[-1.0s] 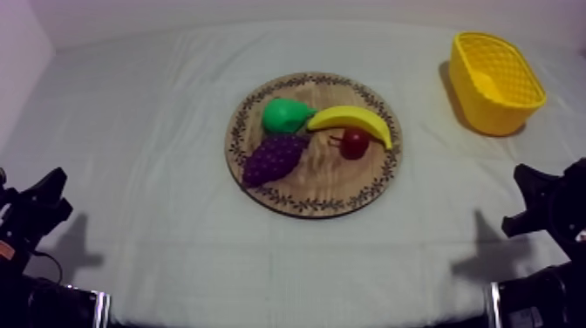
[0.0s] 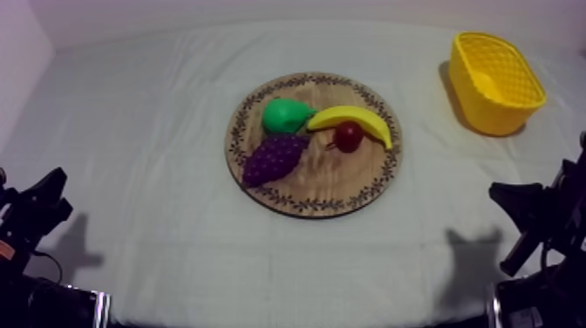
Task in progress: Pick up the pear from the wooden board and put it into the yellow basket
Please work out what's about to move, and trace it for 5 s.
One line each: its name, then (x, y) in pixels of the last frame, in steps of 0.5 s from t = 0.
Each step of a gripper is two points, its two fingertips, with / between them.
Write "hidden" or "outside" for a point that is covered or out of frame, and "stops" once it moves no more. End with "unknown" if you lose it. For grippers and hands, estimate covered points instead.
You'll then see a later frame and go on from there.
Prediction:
green pear: (287, 116) (287, 116) (287, 116) (287, 116) (287, 116) (287, 116) (290, 115) (293, 113) (302, 66) hidden (493, 3)
robot's right gripper: (500, 184)/(500, 184) (487, 122)/(487, 121) (403, 44)/(403, 43) (305, 35)/(309, 22) (294, 73)/(307, 33) (283, 108)/(299, 57) (274, 129)/(289, 83) (278, 136)/(288, 102) (290, 92)/(304, 54) (337, 6)/outside outside

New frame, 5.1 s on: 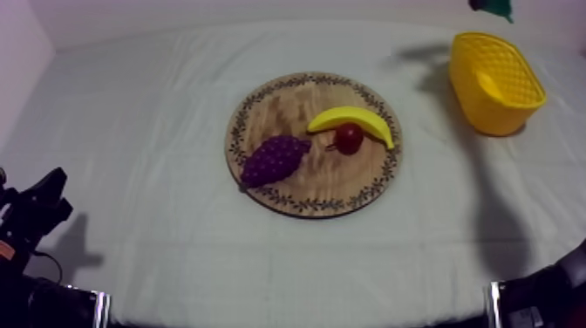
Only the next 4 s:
green pear: (493, 3) (513, 48) (513, 78) (483, 96) stops
robot's right gripper: (471, 3)/outside (502, 51)/(532, 47) (494, 75)/(526, 70) (502, 60)/(540, 56) (520, 11)/(560, 11) outside/(561, 4) (552, 64)/(557, 63) (540, 153)/(541, 153) (533, 167)/(534, 167)

